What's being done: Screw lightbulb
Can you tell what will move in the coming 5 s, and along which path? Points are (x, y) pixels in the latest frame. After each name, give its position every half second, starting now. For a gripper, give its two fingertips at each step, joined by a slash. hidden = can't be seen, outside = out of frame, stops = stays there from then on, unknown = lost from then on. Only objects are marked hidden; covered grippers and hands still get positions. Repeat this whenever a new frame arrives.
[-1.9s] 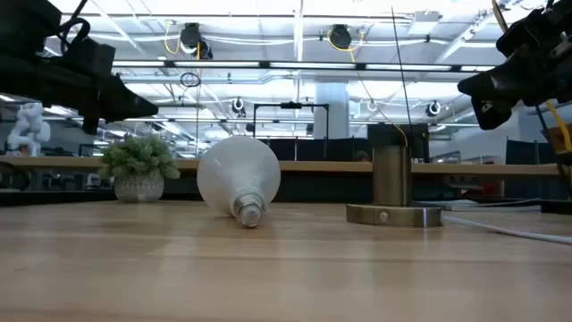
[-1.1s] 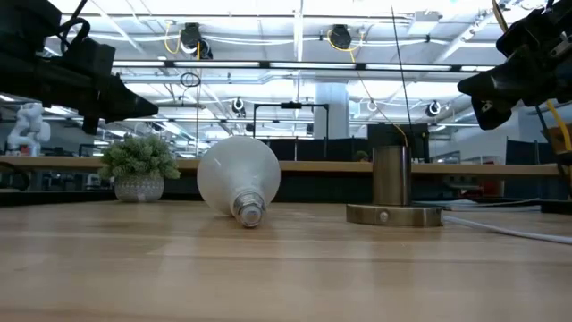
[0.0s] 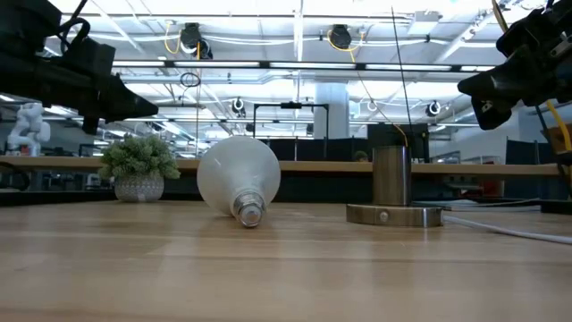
robot's left gripper: (158, 110)/(158, 110) (158, 110)/(158, 110) (158, 110)/(158, 110) (158, 110)/(158, 110) (158, 110)/(158, 110) (161, 97)/(161, 97) (176, 71)/(176, 71) (178, 103)/(178, 103) (105, 166)/(105, 166) (108, 206)/(111, 206) (90, 228)/(120, 227)

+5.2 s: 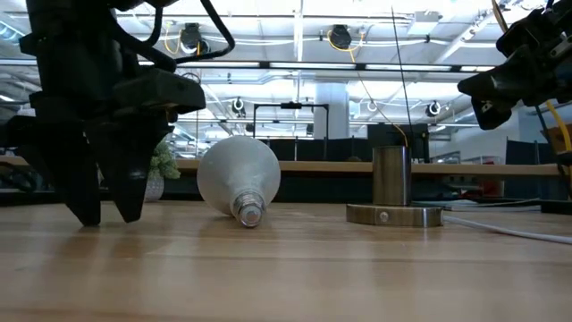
white light bulb: (240, 180) (240, 180) (240, 180) (240, 180) (240, 180) (240, 180) (240, 180) (236, 180) (232, 180) (242, 180) (271, 181)
robot's left gripper: (98, 227)/(136, 224) (123, 226)/(164, 217) (254, 141)/(281, 124) (240, 185)/(267, 173) (210, 195)/(238, 185) (258, 182)/(284, 168) (249, 188)/(273, 177) (212, 197)/(238, 187) (144, 208)/(170, 204) (149, 202)/(174, 198) (157, 203)/(184, 197)

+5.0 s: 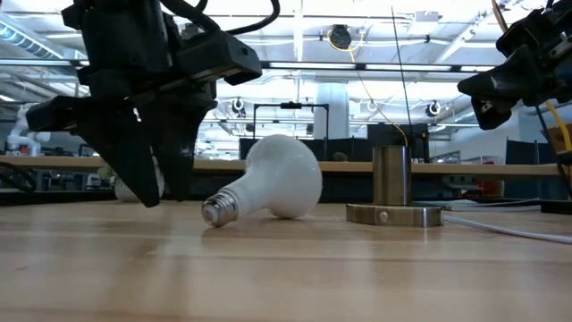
white light bulb: (271, 181) (304, 182) (315, 180) (326, 179) (338, 178) (365, 173) (400, 88) (409, 26) (402, 13) (400, 14) (400, 18)
robot's left gripper: (157, 203)/(184, 197) (151, 206)/(213, 189) (201, 194)/(264, 161) (277, 154)/(308, 119) (308, 236)/(311, 262) (342, 236)/(348, 247) (399, 162)/(422, 150) (394, 47)/(413, 31) (398, 49)/(417, 33) (397, 53)/(416, 38) (397, 52)/(416, 38)

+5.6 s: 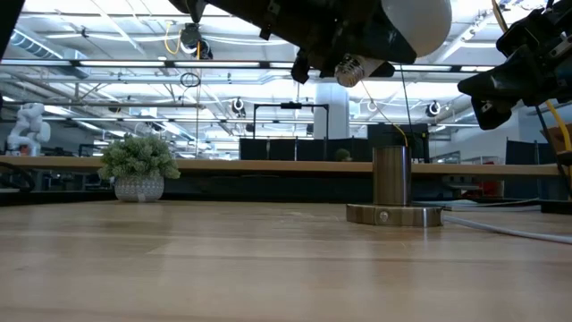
white light bulb: (399, 23) (393, 30) (386, 38) (360, 31) (366, 29) (387, 38) (387, 43) (389, 42) (388, 42) (386, 53) (395, 50)
robot's left gripper: (392, 66)/(410, 55) (390, 70)/(407, 59) (385, 75)/(401, 64) (356, 61)/(366, 45) (370, 64)/(382, 49) (393, 75)/(406, 63) (393, 75)/(406, 63) (396, 73)/(409, 61) (396, 75)/(409, 62) (393, 84)/(410, 67) (412, 65)/(432, 46)
robot's right gripper: (458, 89)/(458, 89) (458, 88)/(458, 88) (458, 89)/(458, 89) (458, 89)/(458, 89) (458, 89)/(458, 89) (471, 102)/(471, 102) (487, 136)/(487, 136) (458, 120)/(458, 120) (436, 98)/(436, 100) (431, 66)/(429, 71) (464, 76)/(457, 86)

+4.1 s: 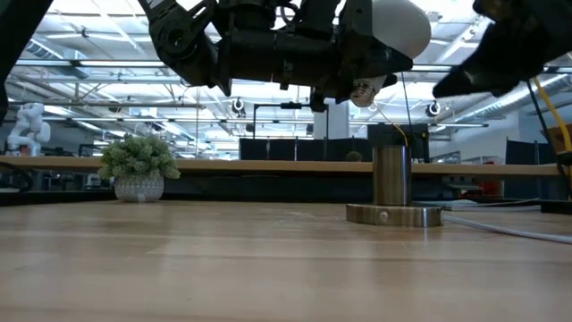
white light bulb: (388, 42) (385, 55) (397, 49) (408, 73) (410, 75) (411, 82) (412, 83) (411, 81) (403, 79) (395, 81) (392, 85)
robot's left gripper: (396, 76)/(410, 62) (394, 83)/(411, 66) (412, 65)/(433, 47) (416, 100)/(439, 83) (418, 102)/(441, 86) (416, 114)/(438, 101) (416, 113)/(439, 100) (416, 113)/(439, 100) (412, 102)/(435, 92) (405, 110)/(426, 100) (407, 120)/(429, 109)
robot's right gripper: (433, 87)/(433, 91) (432, 66)/(429, 71) (478, 89)/(471, 97) (470, 91)/(467, 96) (468, 93)/(464, 99) (459, 96)/(456, 102) (450, 102)/(447, 106) (445, 90)/(442, 95) (438, 94)/(435, 100) (432, 87)/(428, 92) (429, 92)/(426, 97)

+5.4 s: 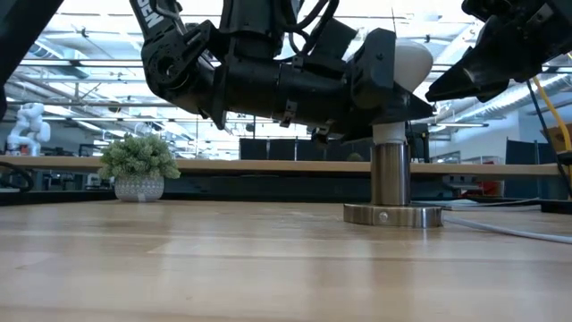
white light bulb: (389, 89) (389, 89) (390, 88) (390, 88) (401, 87) (404, 86) (395, 87) stops
robot's left gripper: (407, 122)/(429, 109) (407, 122)/(429, 109) (407, 122)/(430, 110) (407, 123)/(437, 105) (412, 116)/(444, 100) (412, 112)/(444, 86) (409, 120)/(439, 88) (411, 119)/(442, 95) (410, 121)/(442, 97) (410, 121)/(442, 98) (408, 124)/(440, 105)

